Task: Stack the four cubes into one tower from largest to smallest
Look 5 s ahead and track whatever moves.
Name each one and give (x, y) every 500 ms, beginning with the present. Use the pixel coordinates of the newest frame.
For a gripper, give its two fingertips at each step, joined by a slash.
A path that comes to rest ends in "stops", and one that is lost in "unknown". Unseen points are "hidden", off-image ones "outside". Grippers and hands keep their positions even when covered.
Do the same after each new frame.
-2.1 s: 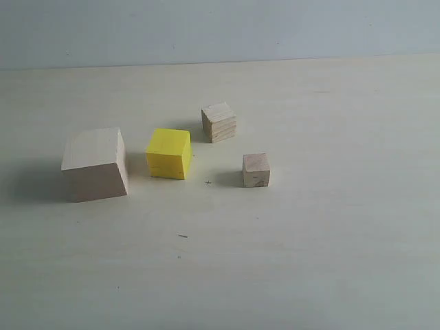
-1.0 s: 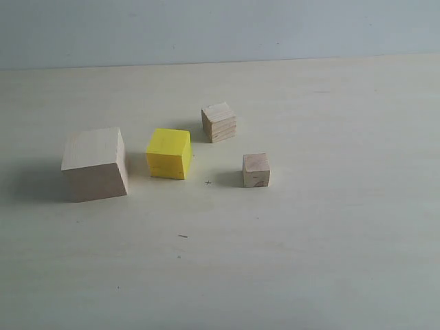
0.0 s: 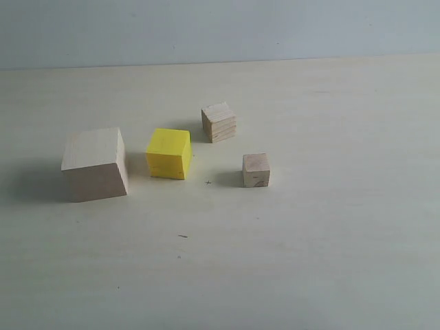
robot's left gripper: outside (29, 60)/(30, 61) outside/(72, 86) (4, 17)/(75, 86) (54, 64)/(78, 132) (62, 86)/(72, 142) (80, 105)/(79, 150) (85, 103)/(76, 150) (89, 104)/(81, 150) (96, 126)/(89, 168) (102, 141)/(94, 181)

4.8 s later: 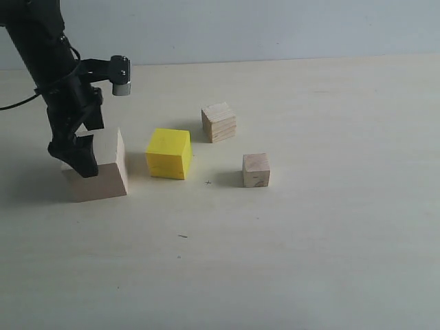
large wooden cube: (95, 164) (95, 164) (95, 164) (95, 164) (95, 164) (95, 171) (93, 171) (121, 169) (170, 155) (180, 157) (190, 159)
yellow cube: (168, 153) (168, 153) (168, 153) (168, 153) (168, 153) (168, 153) (168, 153) (170, 153) (216, 147) (229, 147) (241, 148)
small wooden cube: (256, 170) (256, 170) (256, 170) (256, 170) (256, 170) (256, 170) (256, 170) (256, 170) (256, 170) (261, 172) (266, 175)
robot's left gripper: (100, 134)/(92, 175) (102, 149)/(94, 188) (105, 149)/(97, 188) (105, 149)/(97, 188) (105, 149)/(99, 188) (103, 159)/(98, 192) (103, 159)/(98, 192) (131, 156)/(116, 193) (180, 138)/(171, 177) (199, 143)/(197, 183) (193, 142)/(197, 181)

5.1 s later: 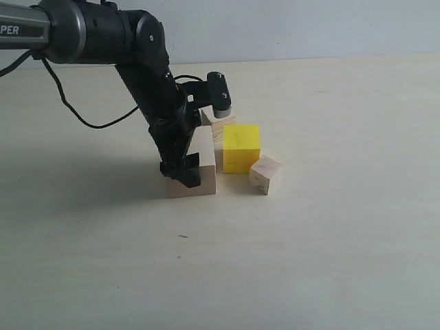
robot's left gripper: (193, 147)/(196, 185) (193, 148)/(196, 186) (193, 148)/(196, 186) (193, 147)/(198, 192) (192, 147)/(199, 192) (188, 145)/(192, 191) (183, 143)/(184, 190) (181, 120)/(181, 170) (173, 77)/(180, 133) outside outside

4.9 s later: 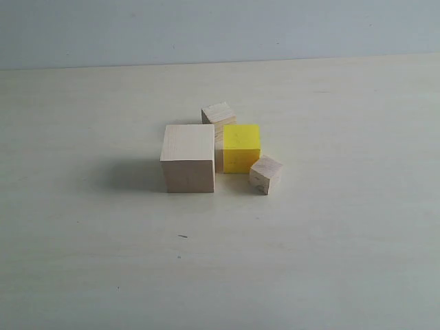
robot's right gripper: outside outside outside (414, 2)/(414, 2) (304, 89)/(304, 89) (309, 58)/(309, 58) (323, 26)/(323, 26) (309, 67)/(309, 67) (273, 56)/(273, 56) (269, 102)/(269, 102) (250, 101)/(252, 98)

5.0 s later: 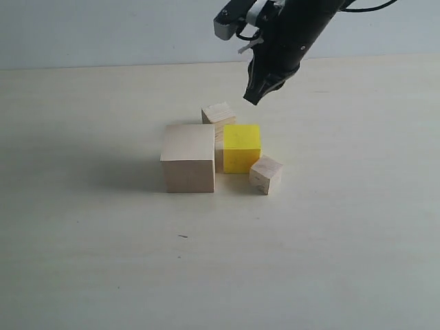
robot's right gripper: (250, 99)/(251, 97) (247, 135)/(269, 98) (259, 138)/(258, 92) (240, 155)/(235, 109) (237, 160)/(234, 115) (238, 162)/(238, 117) (239, 152)/(242, 107) (242, 170)/(244, 126) (241, 170)/(244, 126) (238, 170)/(242, 127) (238, 169)/(242, 127)

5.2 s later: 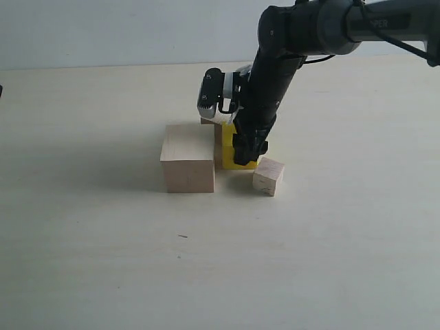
yellow cube: (240, 144) (244, 141) (250, 120) (228, 68) (195, 84) (184, 102) (186, 107) (187, 114) (188, 123) stops
robot's right gripper: (238, 163)/(242, 133) (248, 168)/(251, 140) (251, 141)/(257, 112) (229, 82)/(240, 53) (188, 106)/(194, 73) (188, 123)/(193, 92) (192, 131)/(196, 99) (190, 136)/(195, 105) (191, 143)/(196, 112) stops

